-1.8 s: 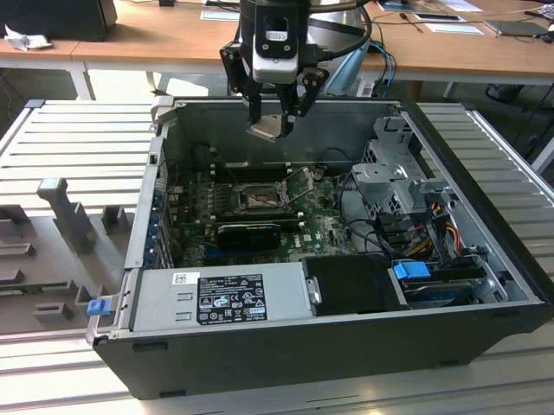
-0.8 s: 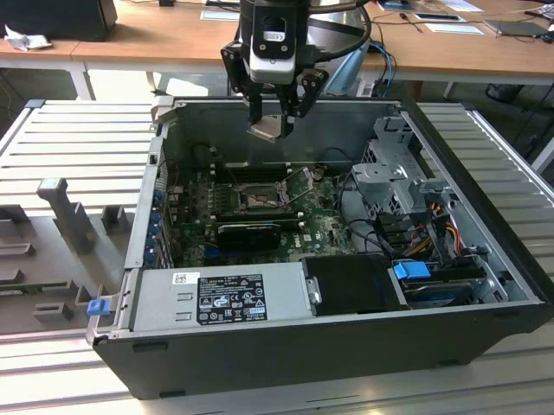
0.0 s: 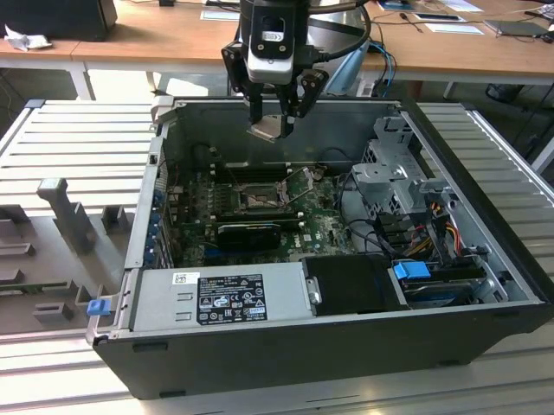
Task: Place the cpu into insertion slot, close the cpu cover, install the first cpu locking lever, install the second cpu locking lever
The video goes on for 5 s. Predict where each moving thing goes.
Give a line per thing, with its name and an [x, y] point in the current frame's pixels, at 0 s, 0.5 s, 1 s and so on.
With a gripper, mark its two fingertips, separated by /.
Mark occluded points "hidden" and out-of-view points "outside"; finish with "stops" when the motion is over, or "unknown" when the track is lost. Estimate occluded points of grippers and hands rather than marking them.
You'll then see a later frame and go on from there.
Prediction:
gripper: [284, 136]/[259, 124] [284, 136]/[259, 124] [284, 136]/[259, 124] [284, 138]/[261, 125] [284, 139]/[262, 125] [284, 139]/[263, 125] [284, 140]/[264, 126] [284, 141]/[264, 126] [283, 143]/[266, 127] stops

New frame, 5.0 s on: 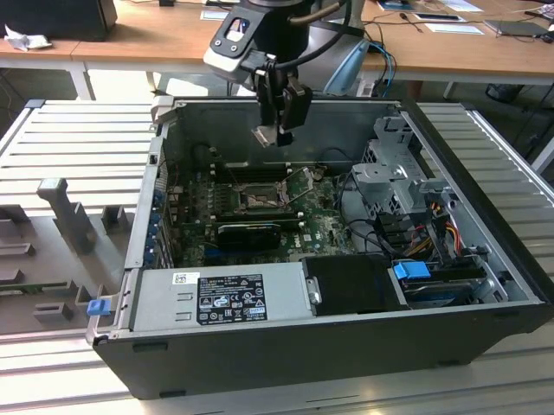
square silver CPU chip: [273, 134] [273, 136] [274, 139] [274, 143] [273, 149] [273, 151] [272, 153] [272, 156] [272, 158] [272, 161] [271, 165]
gripper: [282, 145]/[269, 128] [282, 147]/[271, 129] [280, 149]/[273, 131] [279, 154]/[273, 136] [278, 160]/[273, 142] [277, 163]/[272, 145] [277, 165]/[272, 146] [277, 167]/[272, 148] [276, 169]/[272, 151] [276, 173]/[272, 154] [275, 177]/[271, 159]

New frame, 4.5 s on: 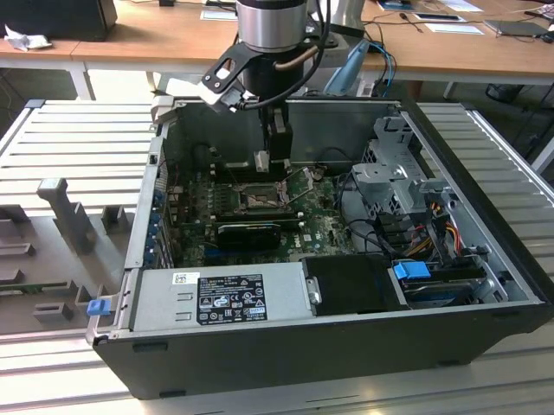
square silver CPU chip: [272, 161] [271, 165] [271, 169] [271, 172] [270, 174] [270, 177] [270, 180] [269, 182] [269, 185] stops
gripper: [276, 173]/[272, 154] [275, 177]/[271, 159] [275, 180]/[271, 162] [275, 183]/[271, 164] [274, 185]/[270, 167] [274, 188]/[270, 170] [273, 190]/[270, 172] [273, 194]/[269, 176] [272, 197]/[269, 179] stops

